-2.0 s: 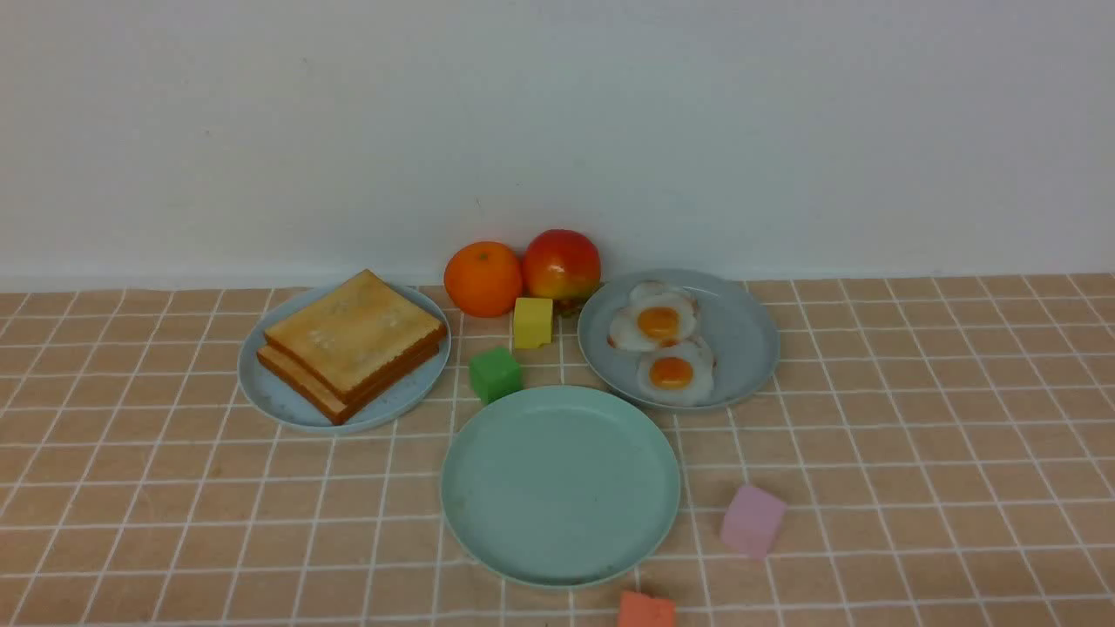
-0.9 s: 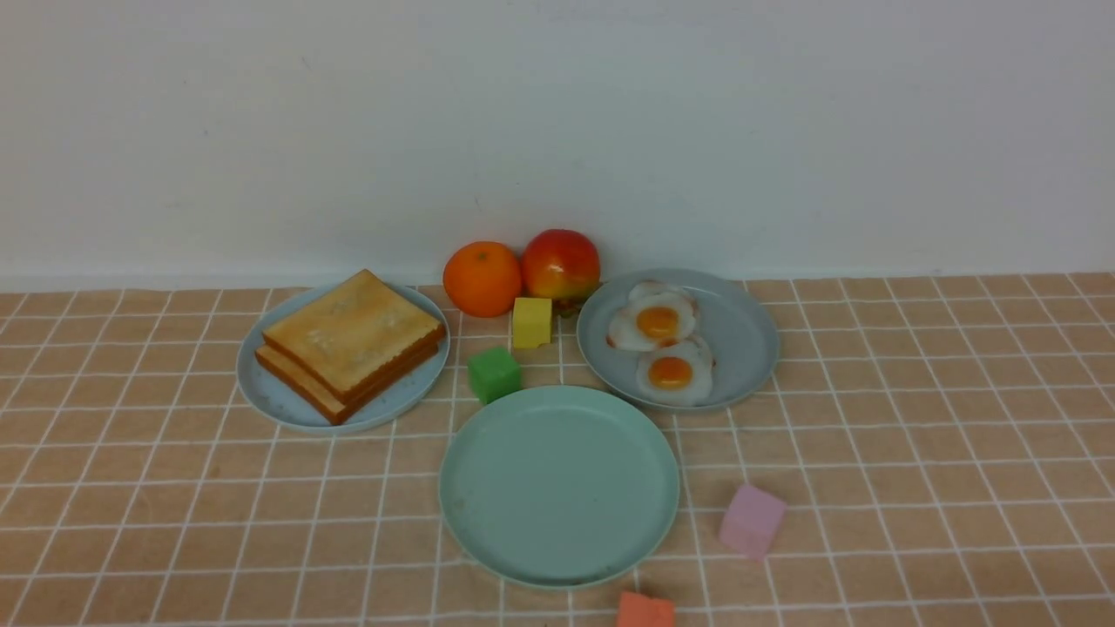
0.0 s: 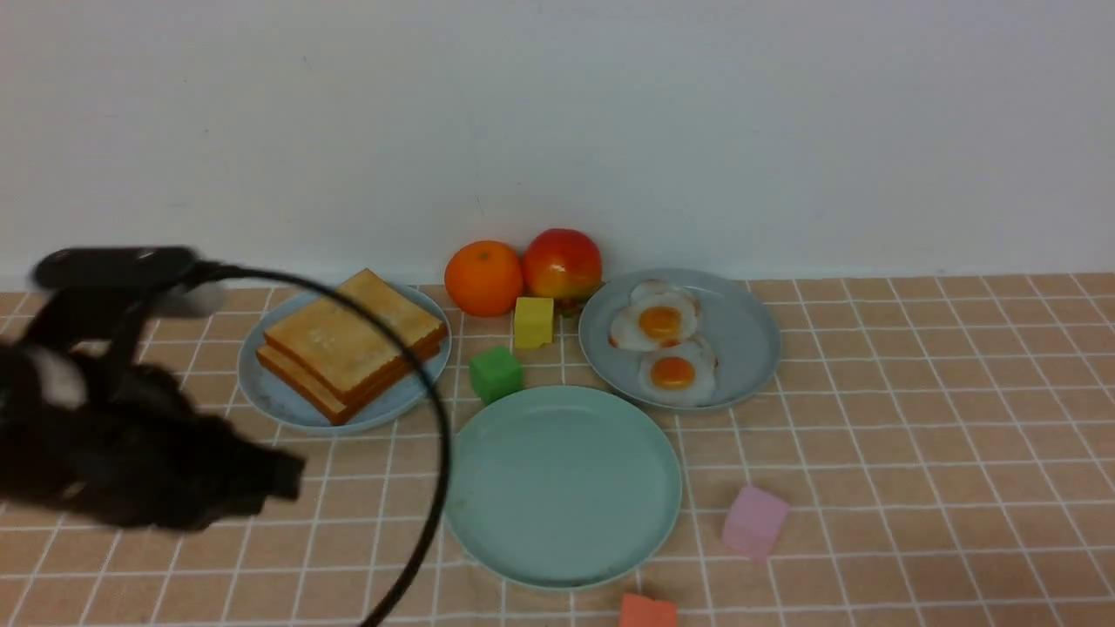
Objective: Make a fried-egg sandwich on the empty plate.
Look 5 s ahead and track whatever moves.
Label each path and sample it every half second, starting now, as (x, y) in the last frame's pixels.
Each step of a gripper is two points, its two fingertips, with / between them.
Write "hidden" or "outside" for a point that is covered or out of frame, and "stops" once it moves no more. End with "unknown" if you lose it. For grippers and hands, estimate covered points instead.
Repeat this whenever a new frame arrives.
toast slice: (354, 331) (354, 331) (353, 331) (349, 323) (342, 273) (509, 417) (570, 483) (563, 493) stops
robot's left gripper: (241, 505)/(241, 505) (361, 361)/(364, 362) (360, 337)/(407, 373) (370, 345)/(387, 360) (364, 267)/(386, 279) (582, 491)/(592, 517) (571, 506)/(579, 530) (546, 487)/(573, 551) (527, 390)/(569, 426) (484, 294)/(484, 294) (289, 454)/(289, 454)
robot's right gripper: outside outside outside outside outside outside outside outside outside (962, 526)/(986, 522) (779, 345)/(799, 348)

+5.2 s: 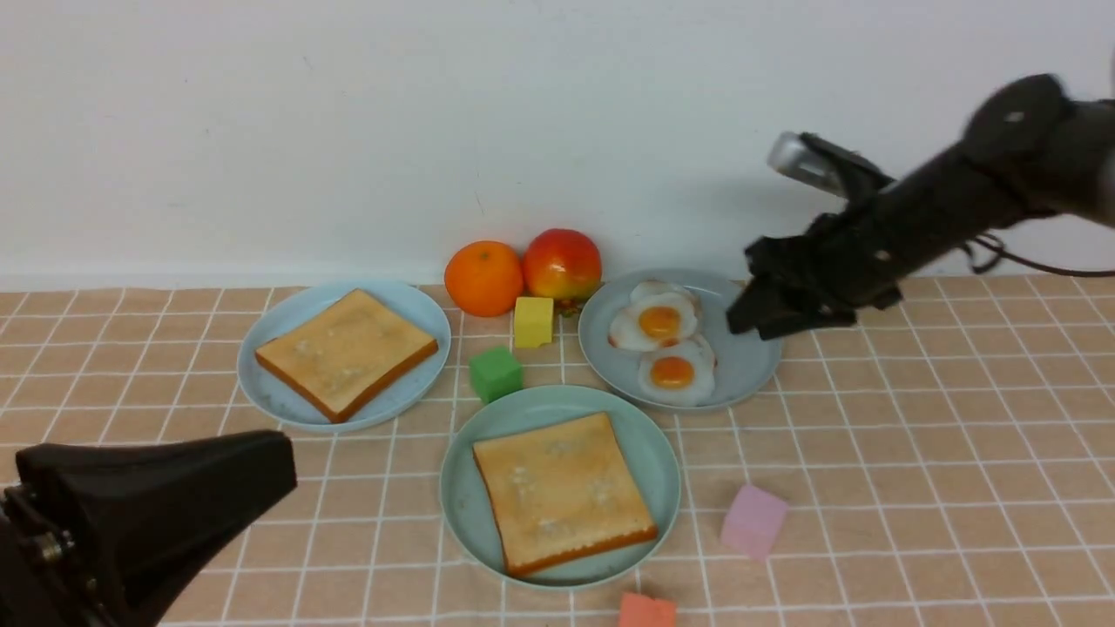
fried egg: (653, 322) (653, 322) (651, 322) (647, 322) (644, 322) (637, 324) (635, 310) (634, 294) (621, 334) (591, 407) (561, 481)
robot's left gripper: (284, 458)/(284, 458) (287, 454)/(287, 454) (287, 455)/(287, 455) (287, 462)/(287, 462) (286, 463)/(288, 464) (286, 463)/(289, 465) (287, 465)/(292, 468) (286, 473)/(291, 477) (255, 518)/(261, 522) (241, 519)/(247, 524) (278, 549)/(286, 553)
robot's right gripper: (729, 326)/(757, 332) (670, 310)/(706, 322) (666, 308)/(701, 320) (660, 310)/(691, 323) (661, 307)/(692, 320) (649, 308)/(680, 320) (659, 315)/(671, 320) (666, 262)/(672, 264) (615, 358)/(623, 360) (578, 428)/(589, 432) (681, 391)/(721, 390)

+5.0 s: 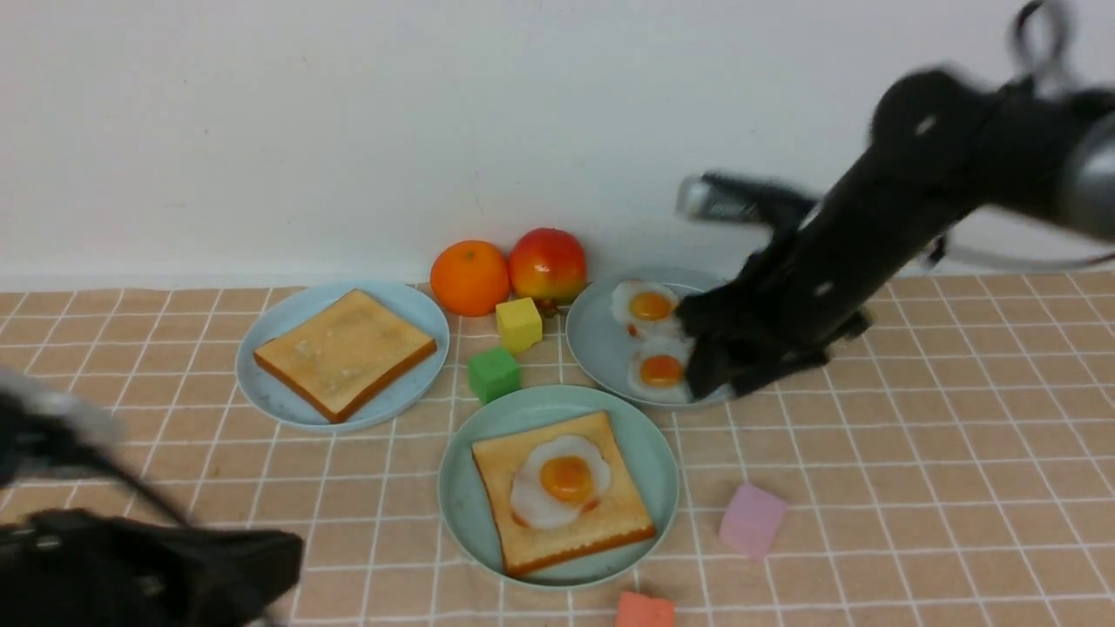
toast slice: (347, 355) (347, 355) (347, 355) (343, 355) (384, 338) (471, 337) (509, 395) (546, 454) (561, 477) stops
robot's left gripper: (278, 549)/(286, 553) (354, 382)/(354, 382) (350, 346)/(374, 360) (352, 359)/(390, 388) (354, 314)/(357, 316) (564, 434)/(565, 438) (576, 481)/(577, 485) (578, 509)/(580, 514) (571, 497)/(585, 544) (581, 355)/(584, 359) (295, 475)/(295, 475)
robot's right gripper: (681, 391)/(721, 390) (934, 338)/(935, 338) (1000, 495)/(1002, 495) (994, 493)/(998, 493) (999, 501)/(1004, 499) outside outside outside outside outside outside

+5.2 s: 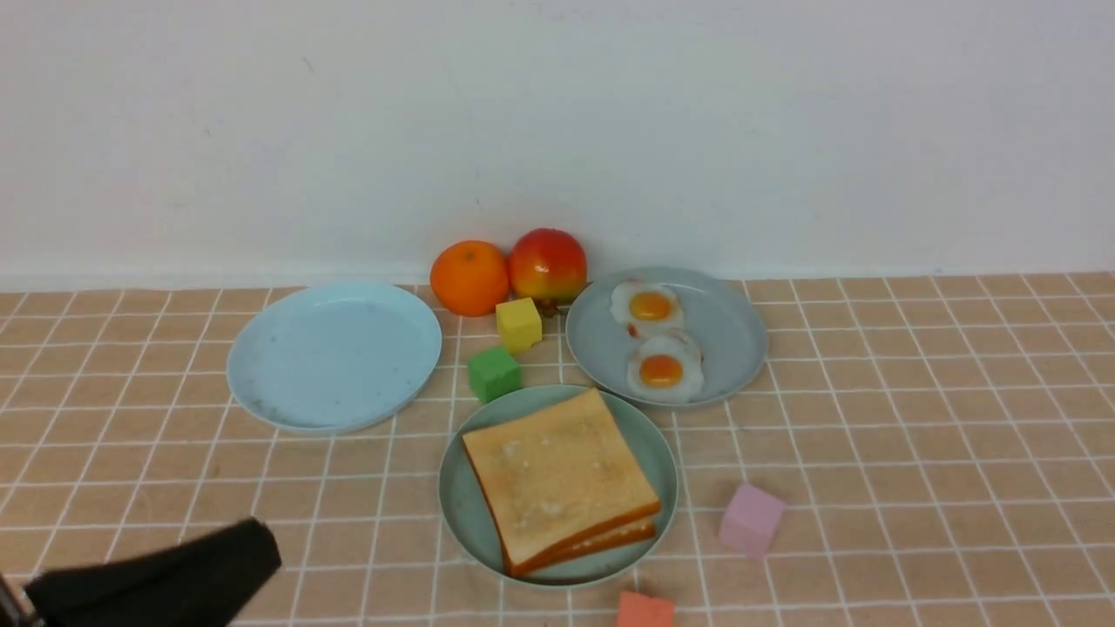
robot's left gripper: (269, 537)/(269, 537) outside outside outside outside outside (57, 527)/(57, 527) outside stops

